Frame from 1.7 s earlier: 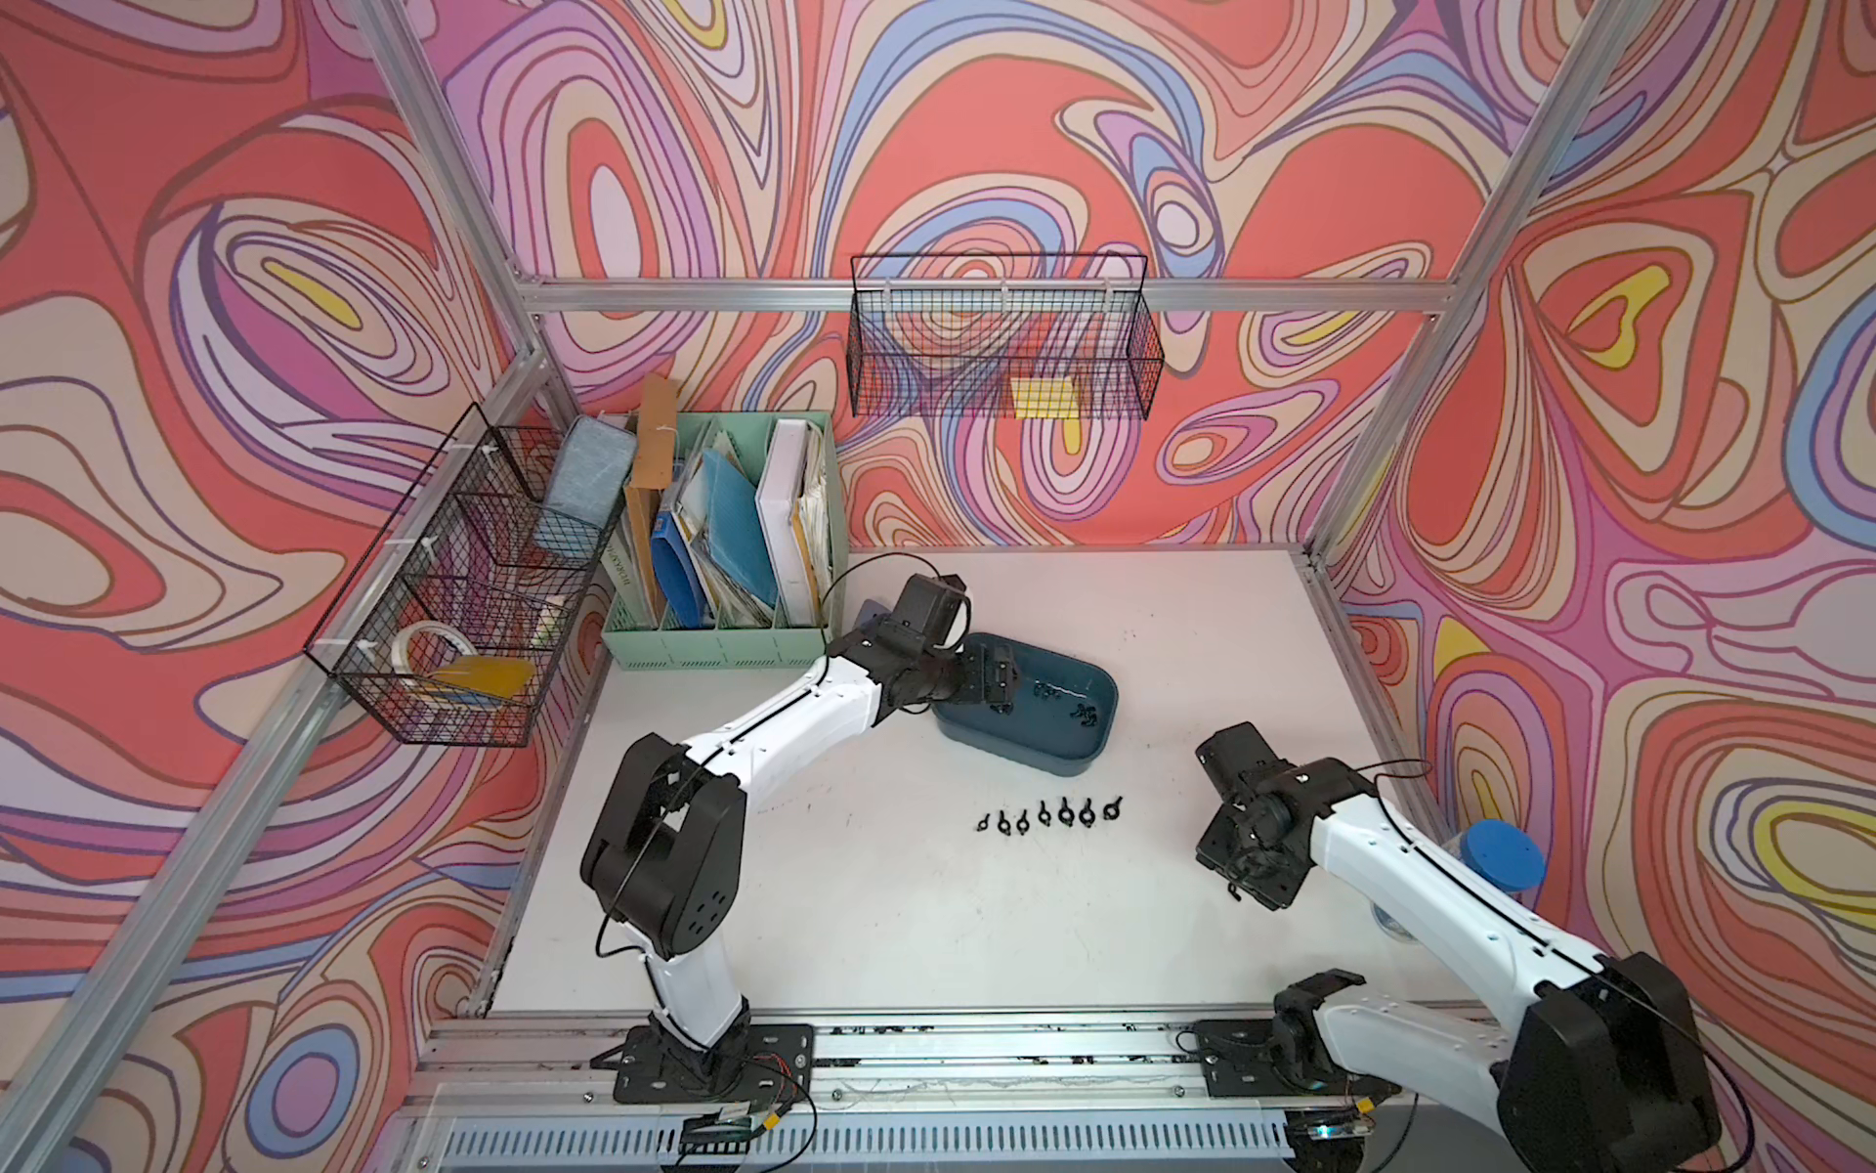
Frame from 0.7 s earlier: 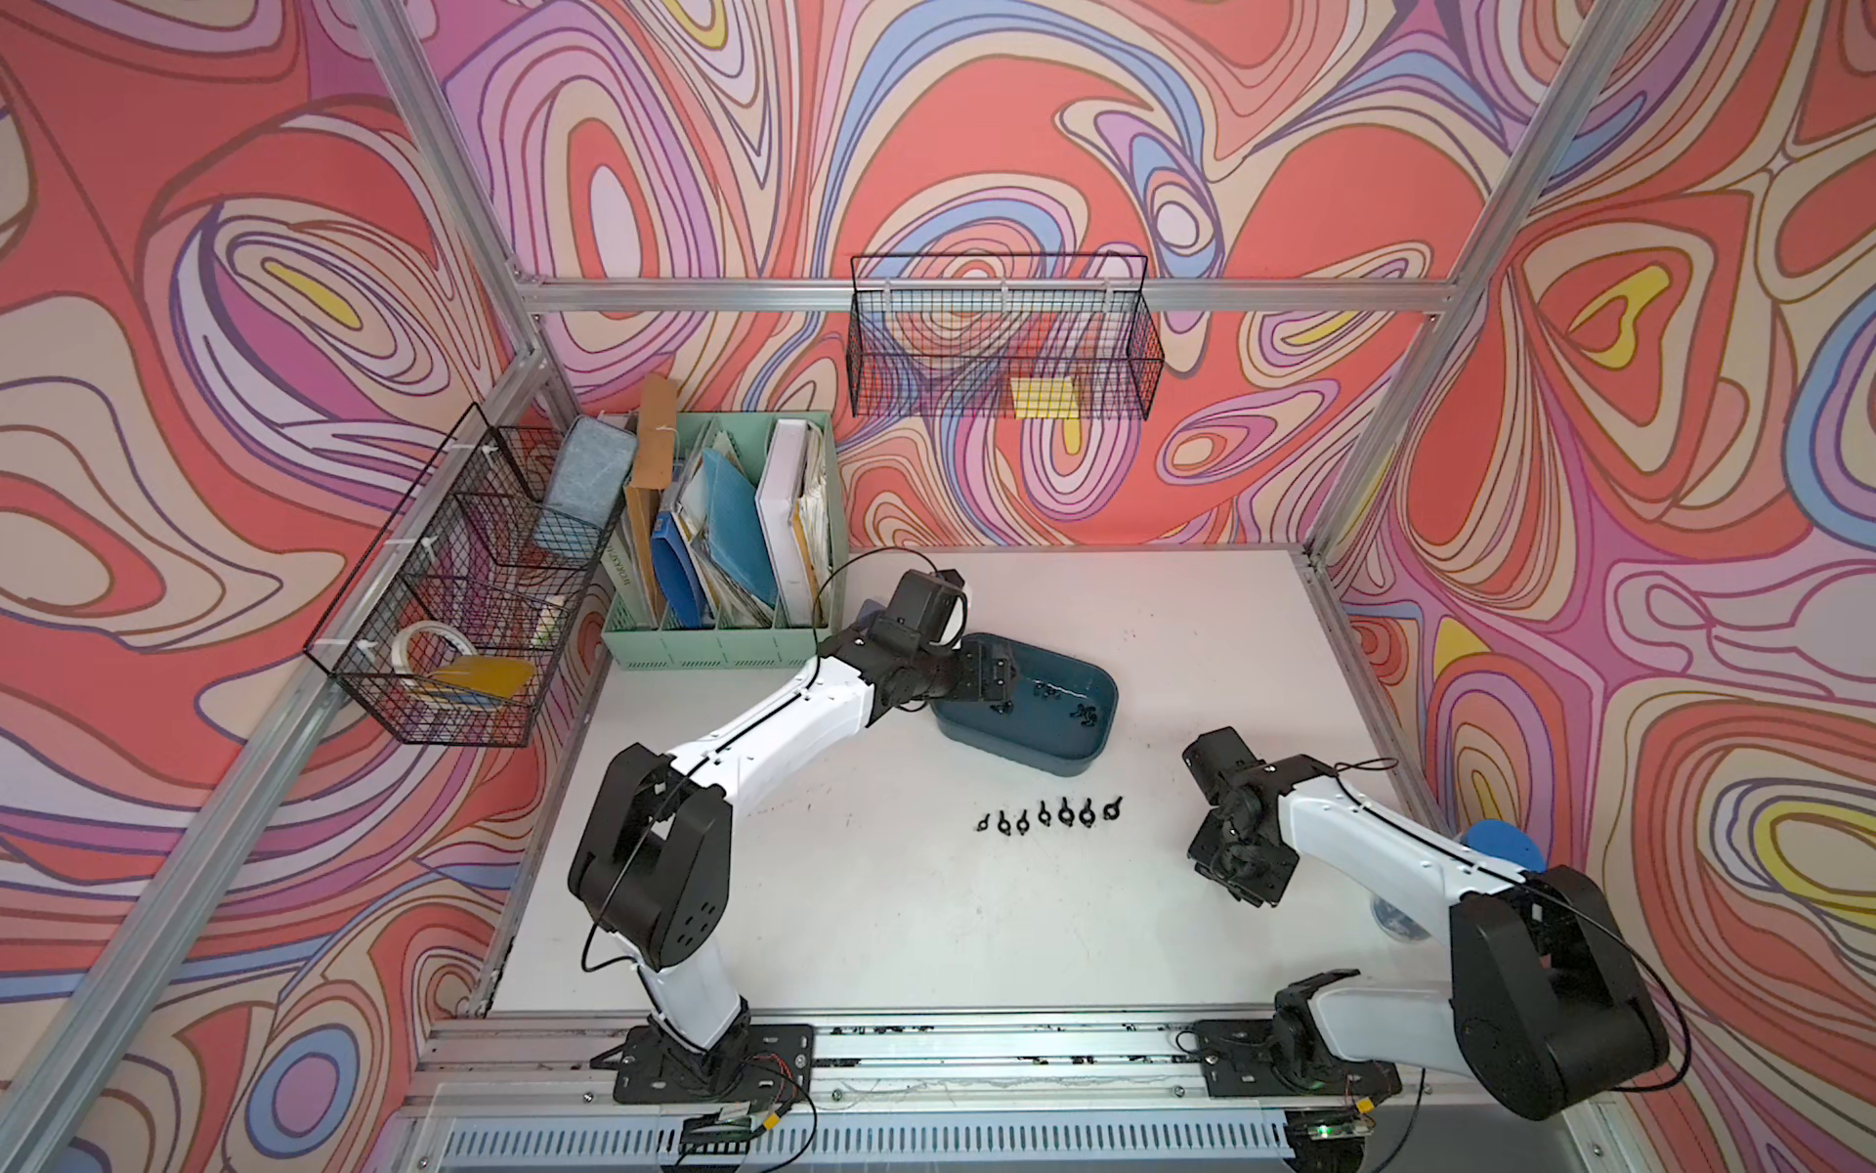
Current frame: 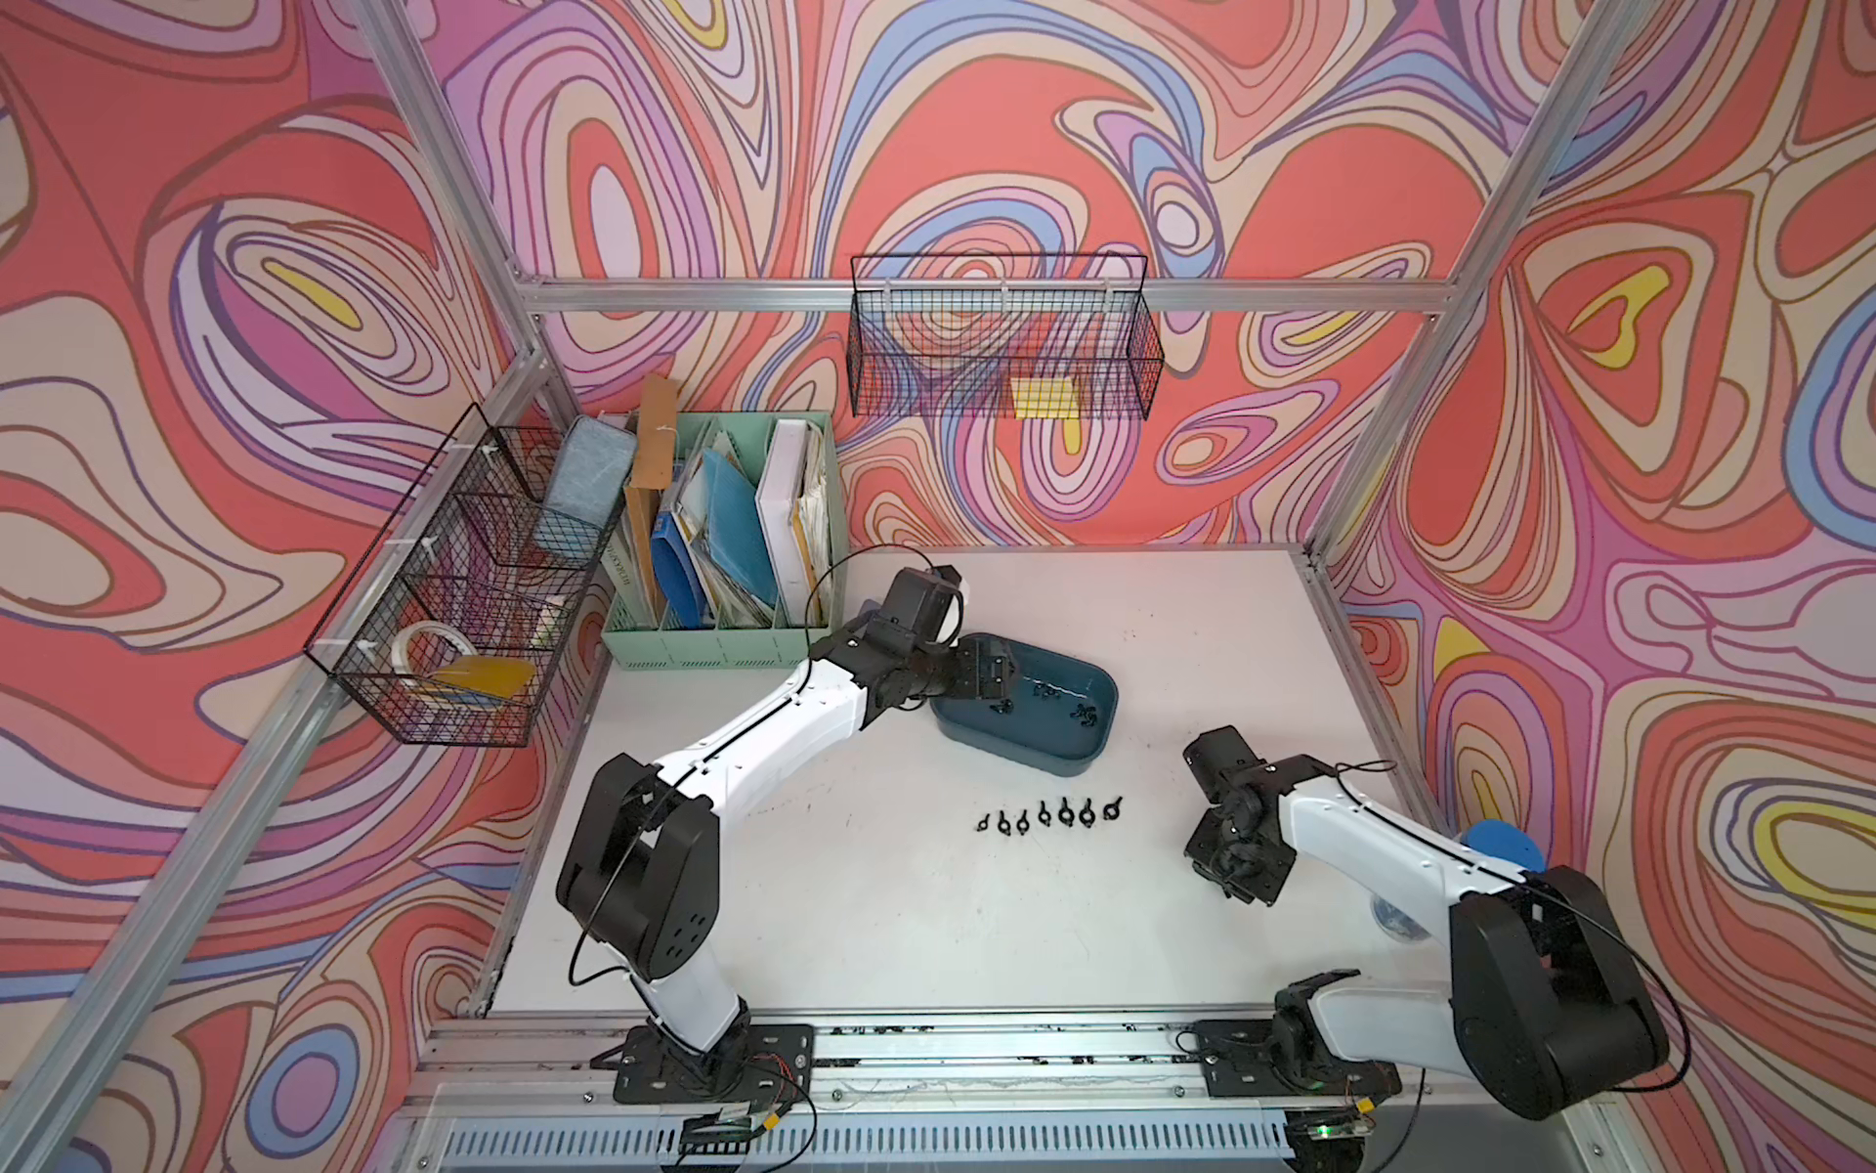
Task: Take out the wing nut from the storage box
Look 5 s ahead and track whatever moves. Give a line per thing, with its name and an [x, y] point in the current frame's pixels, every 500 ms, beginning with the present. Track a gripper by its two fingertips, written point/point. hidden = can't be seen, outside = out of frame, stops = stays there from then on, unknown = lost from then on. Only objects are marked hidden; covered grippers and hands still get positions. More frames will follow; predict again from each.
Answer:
robot's right gripper: [1216, 878]/[1233, 889] [1218, 879]/[1221, 881] [1223, 836]/[1225, 837] [1179, 822]/[1181, 823] [1172, 821]/[1180, 821] [1173, 818]/[1176, 818] [1184, 820]/[1187, 819] [1179, 820]/[1186, 820] [1168, 819]/[1183, 818] [1156, 817]/[1165, 817] [1164, 816]/[1167, 816]

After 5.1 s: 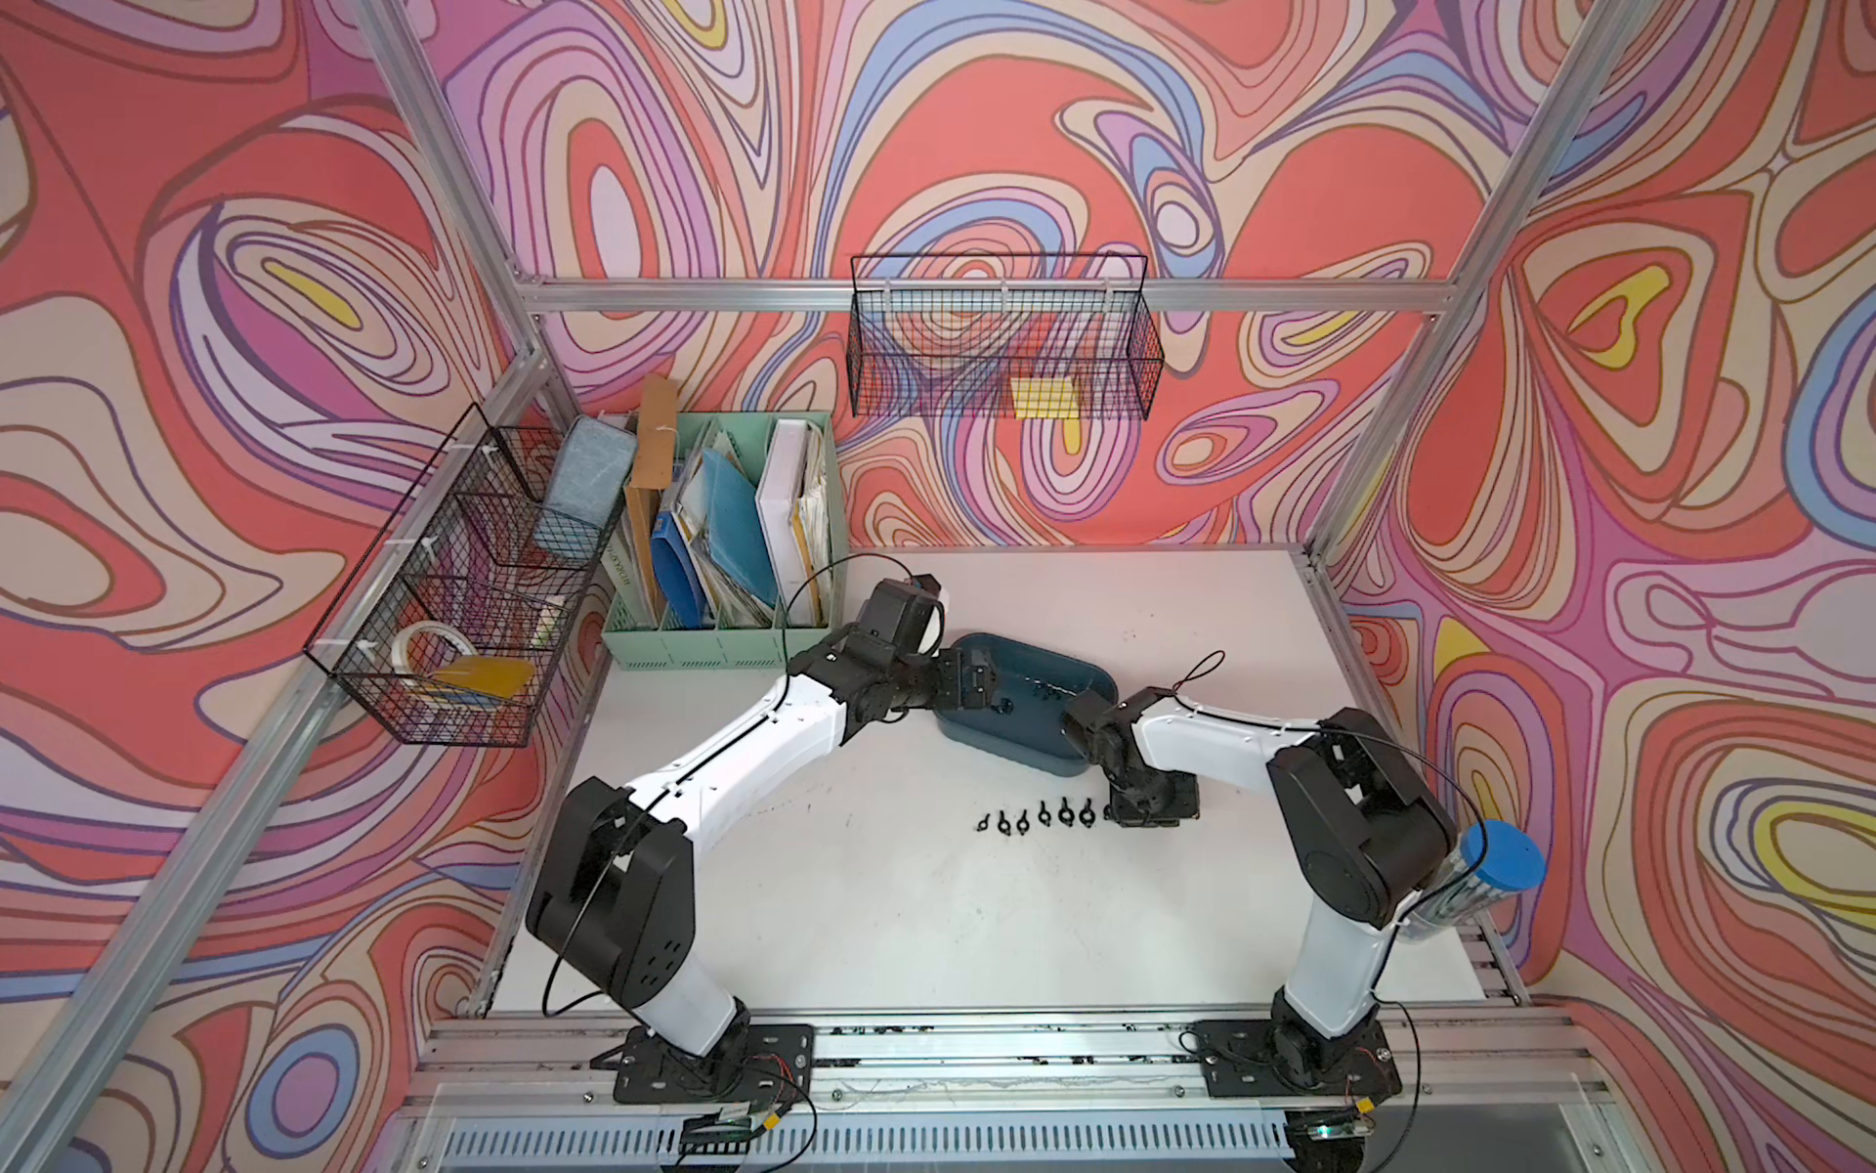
robot's left gripper: [930, 680]/[997, 678] [929, 682]/[995, 680] [929, 682]/[995, 680] [930, 681]/[996, 679] [930, 681]/[997, 679] [931, 680]/[997, 678] [983, 685]/[1036, 689] [1105, 760]/[1133, 773] [1152, 795]/[1174, 809] stops
robot's right gripper: [1171, 817]/[1174, 817] [1172, 818]/[1183, 817] [1162, 815]/[1184, 813] [1164, 790]/[1191, 796] [1187, 820]/[1213, 828] [1193, 820]/[1216, 829] [1182, 815]/[1205, 825] [1239, 799]/[1265, 816] [1242, 793]/[1287, 825] stops

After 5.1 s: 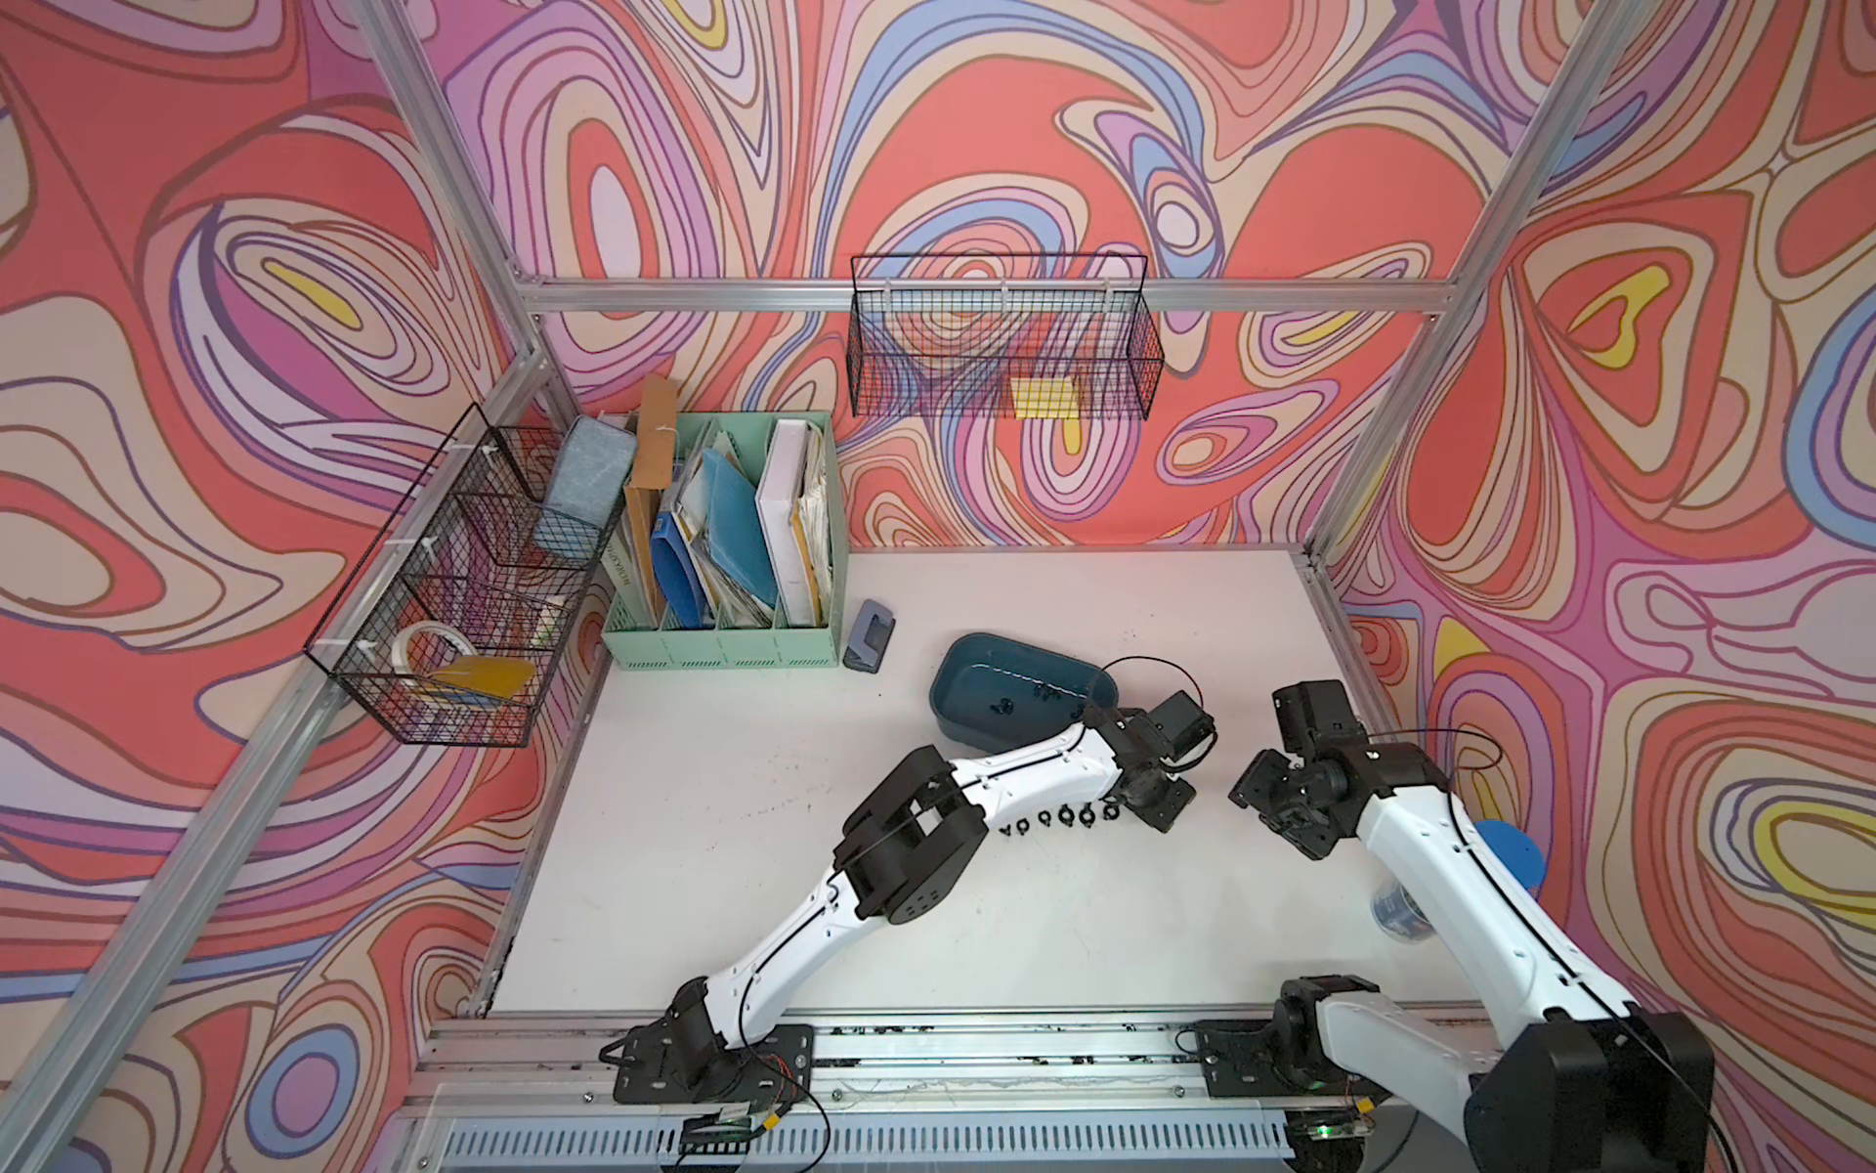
black wing nut: hidden hidden hidden [1161, 760] [1161, 760] [1161, 762] [1161, 762] [1155, 773] [1168, 790] [1143, 801] [1137, 804]
robot's left gripper: [1158, 804]/[1170, 813] [1158, 812]/[1160, 813] [1146, 765]/[1149, 766] [1159, 762]/[1161, 762] [1162, 760]/[1164, 760] [1160, 763]/[1163, 762] [1160, 762]/[1162, 762] [1155, 755]/[1171, 753] [1093, 713]/[1137, 708] [1020, 685]/[1083, 677] [1007, 687]/[1071, 679]
robot's right gripper: [1246, 795]/[1291, 829] [1226, 786]/[1267, 817] [1185, 770]/[1195, 781] [1171, 751]/[1178, 762] [1166, 748]/[1172, 757] [1166, 756]/[1169, 761] [1165, 755]/[1166, 757] [1165, 766]/[1166, 768] [1178, 780]/[1180, 781] [1153, 792]/[1154, 793] [1140, 795]/[1142, 796]

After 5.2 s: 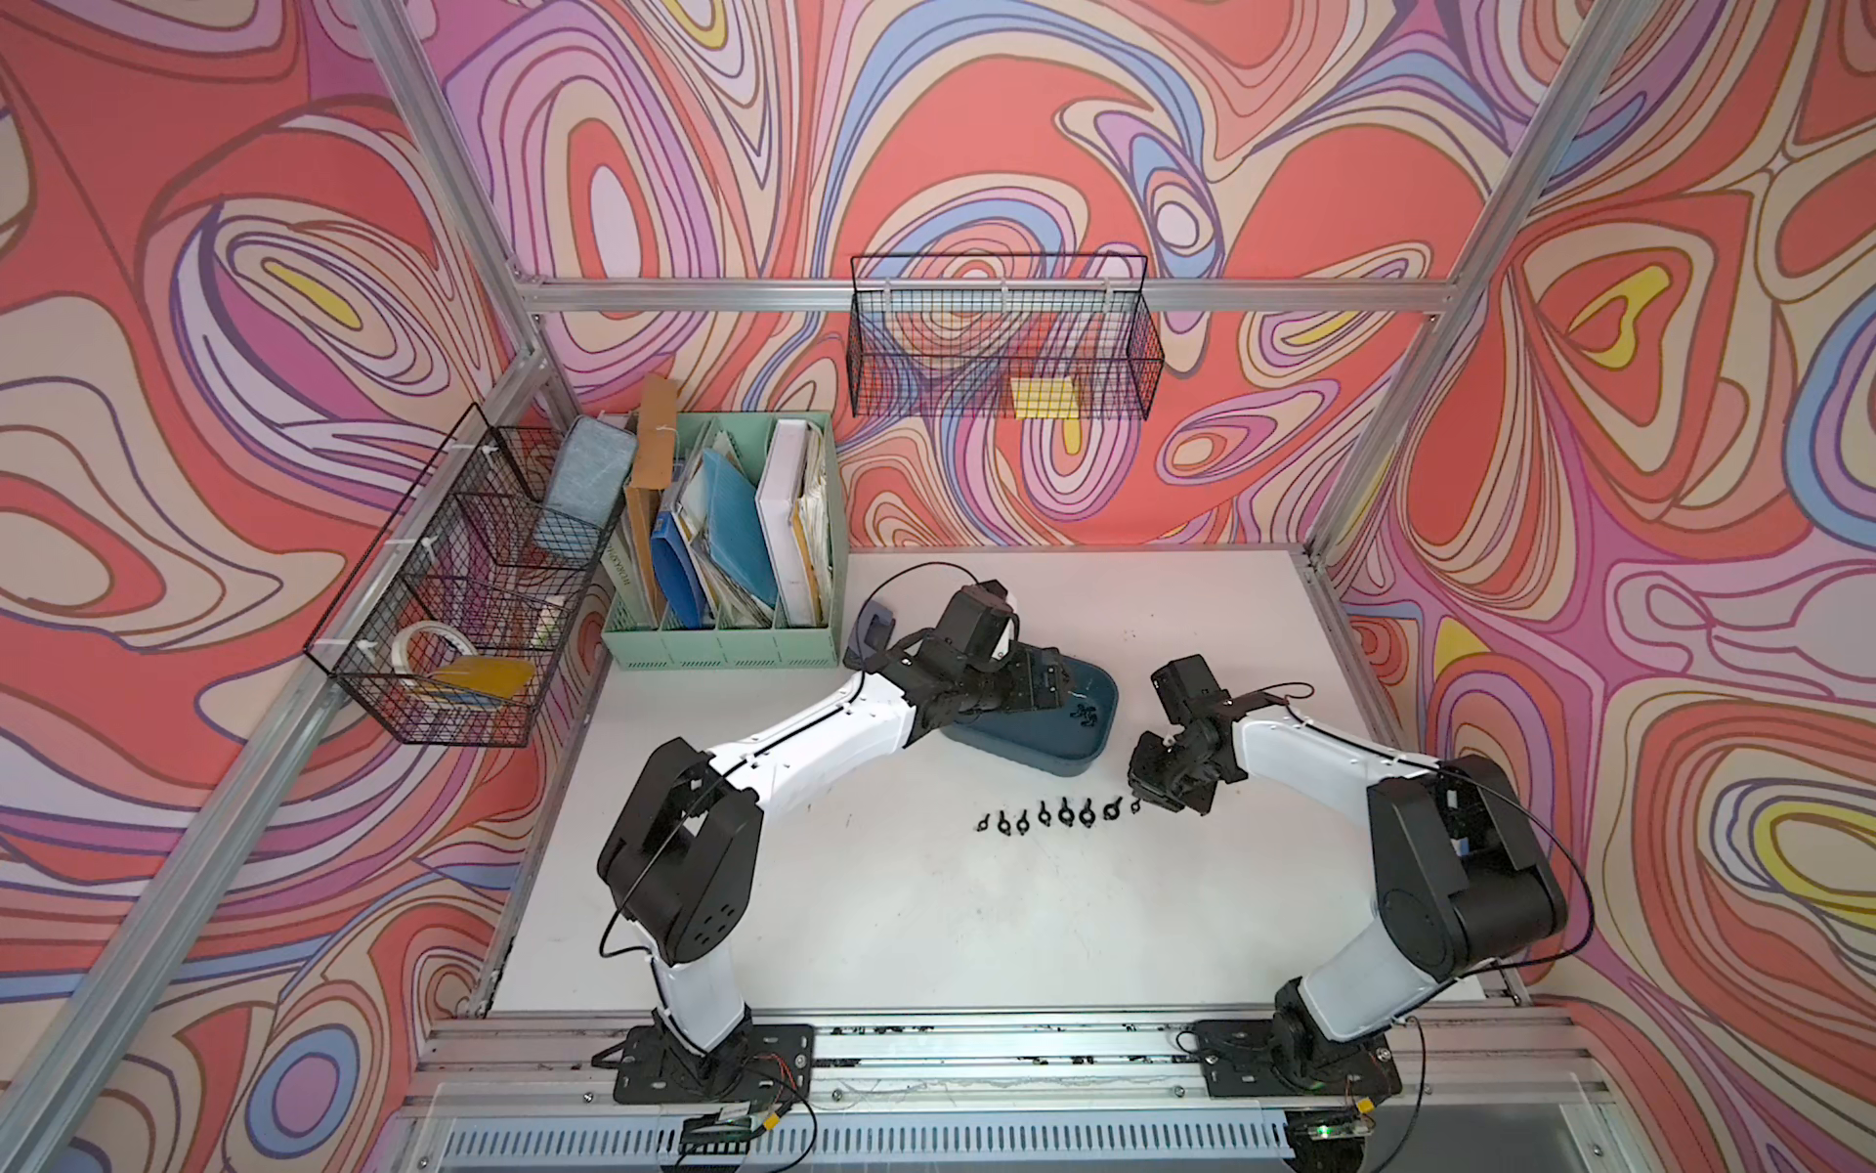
robot's left gripper: [1006, 687]/[1071, 680] [998, 682]/[1060, 680] [1002, 667]/[1035, 675] [988, 679]/[1011, 686] [1003, 679]/[1023, 685] [1022, 691]/[1038, 696] [1036, 684]/[1051, 689] stops
robot's right gripper: [1137, 793]/[1145, 798] [1137, 748]/[1170, 765] [1117, 694]/[1180, 725] [1114, 670]/[1175, 699] [1115, 669]/[1175, 699] [1116, 672]/[1176, 702] [1115, 676]/[1176, 706] [1116, 680]/[1177, 710] [1114, 680]/[1175, 711] [1104, 673]/[1161, 704] [1067, 664]/[1096, 686]

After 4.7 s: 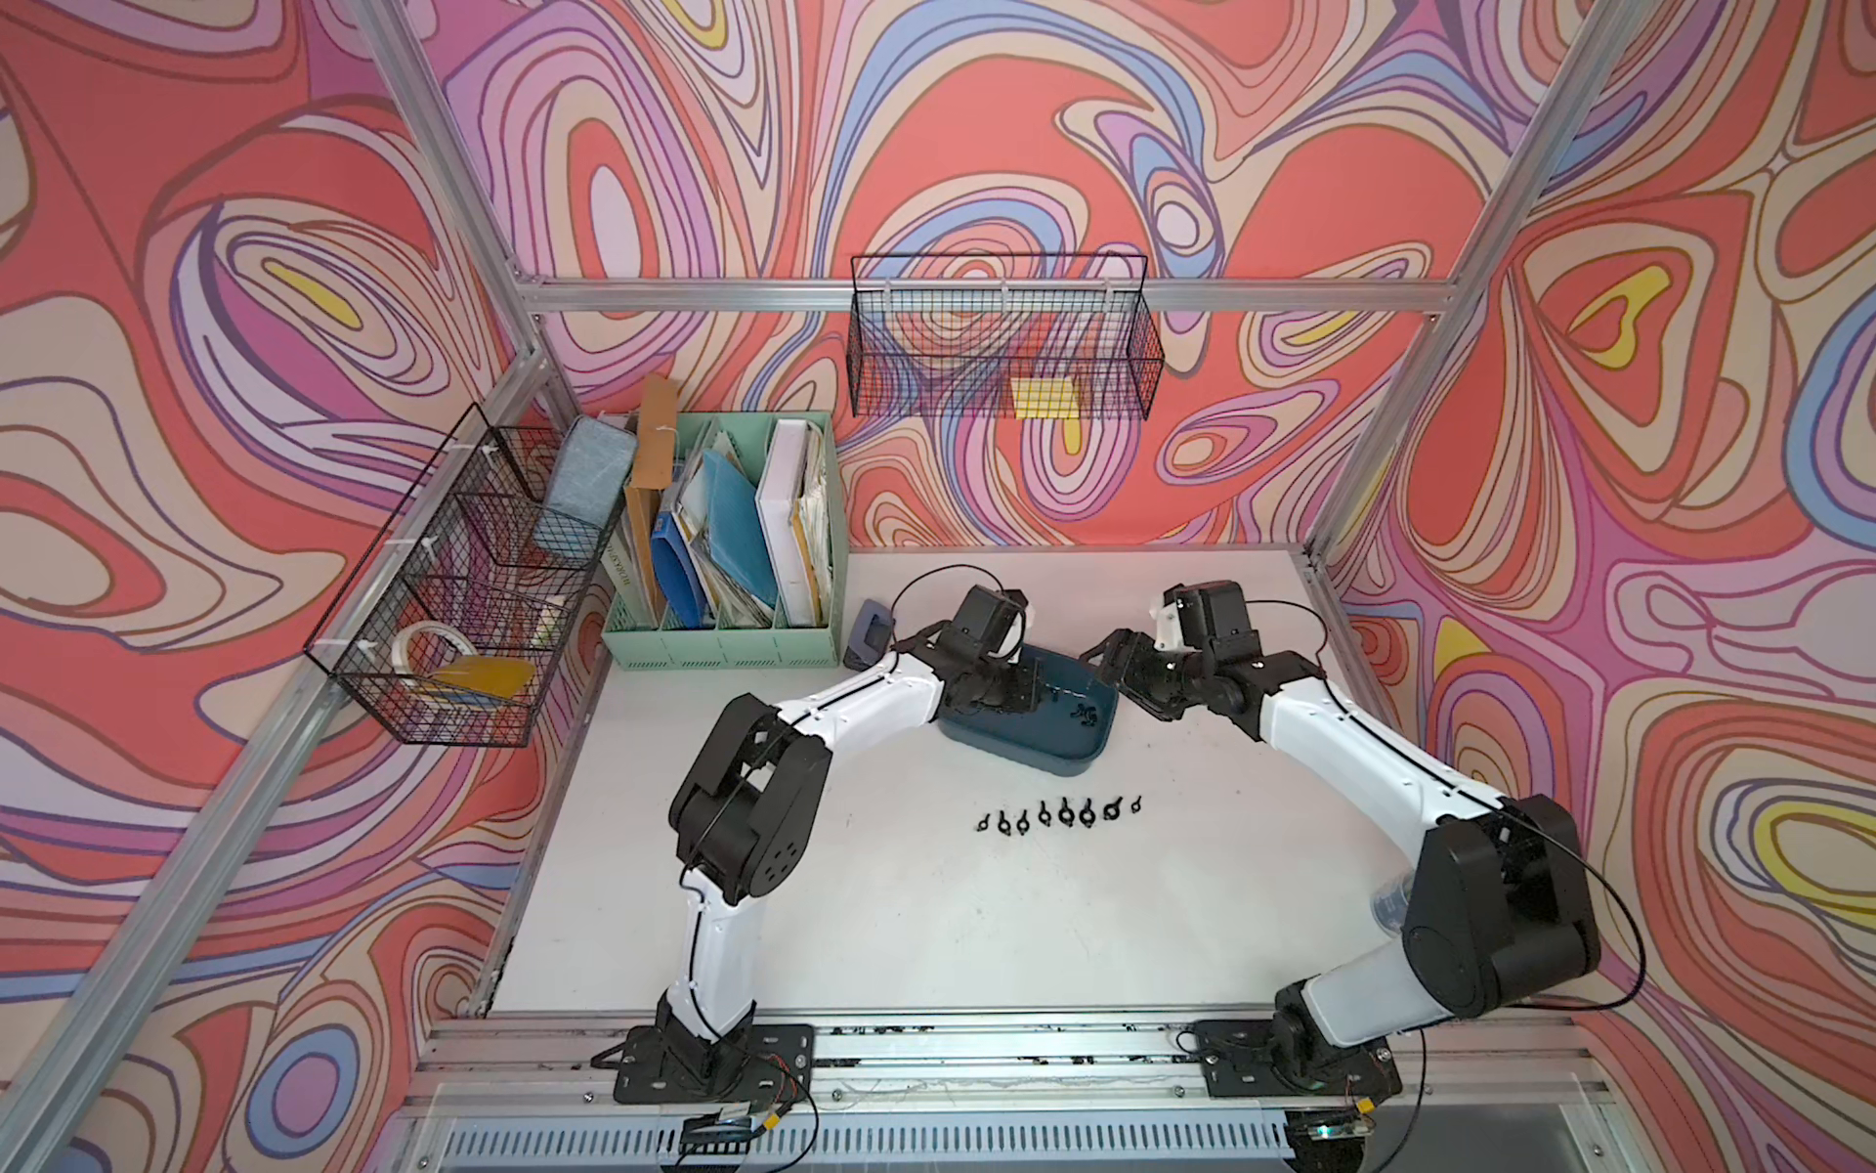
black wing nut: hidden [1052, 692] [1061, 689] [1067, 686] [1070, 686] [1074, 690] [1099, 698] [1148, 757] [1163, 808] stops
robot's left gripper: [1038, 692]/[1040, 692] [1048, 688]/[1050, 688] [1054, 687]/[1056, 686] [1053, 686]/[1055, 686] [1050, 686]/[1052, 686] [1035, 693]/[1058, 689] [1006, 655]/[1057, 648] [970, 651]/[1032, 644] stops
robot's right gripper: [1083, 662]/[1119, 686] [1066, 666]/[1083, 681] [1059, 674]/[1065, 681] [1052, 673]/[1054, 675] [1050, 674]/[1051, 676] [1051, 677]/[1052, 679] [1084, 687]/[1085, 688] [1158, 751]/[1159, 751] [1168, 802]/[1170, 803] [1158, 797]/[1160, 798] [1151, 751]/[1176, 763]

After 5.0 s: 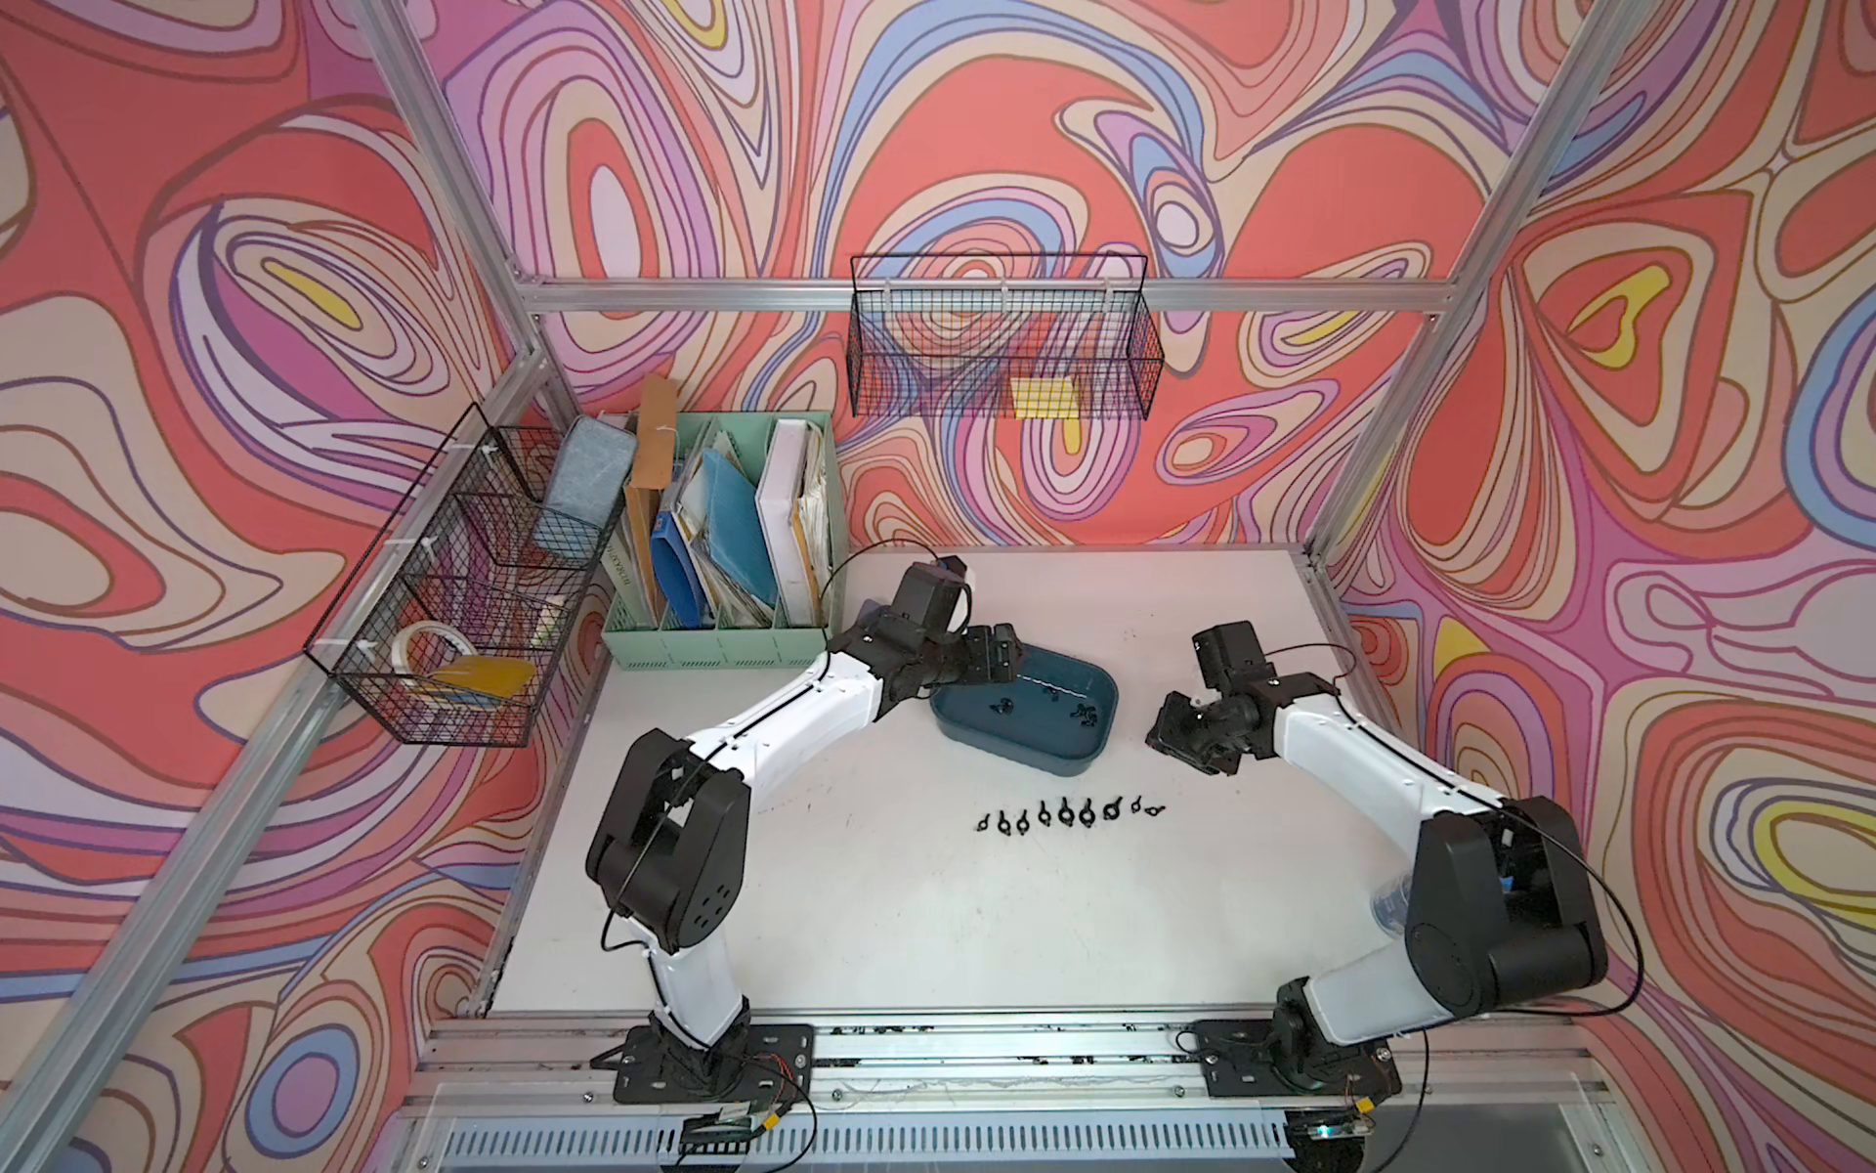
black wing nut: [1052, 695] [1052, 695] [1052, 695] hidden hidden hidden [1035, 663] [1021, 657] stops
robot's left gripper: [966, 658]/[1024, 653] [935, 661]/[1001, 652] [905, 653]/[972, 642] [901, 655]/[969, 646] [899, 658]/[967, 648] [914, 662]/[970, 651] [967, 661]/[988, 649] [988, 658]/[998, 650] stops
robot's right gripper: [1151, 740]/[1176, 752] [1074, 669]/[1099, 671] [1049, 682]/[1060, 682] [1049, 689]/[1058, 688] [1044, 686]/[1047, 686] [1043, 675]/[1045, 675] [1025, 660]/[1027, 660] [1006, 662]/[1007, 662] stops

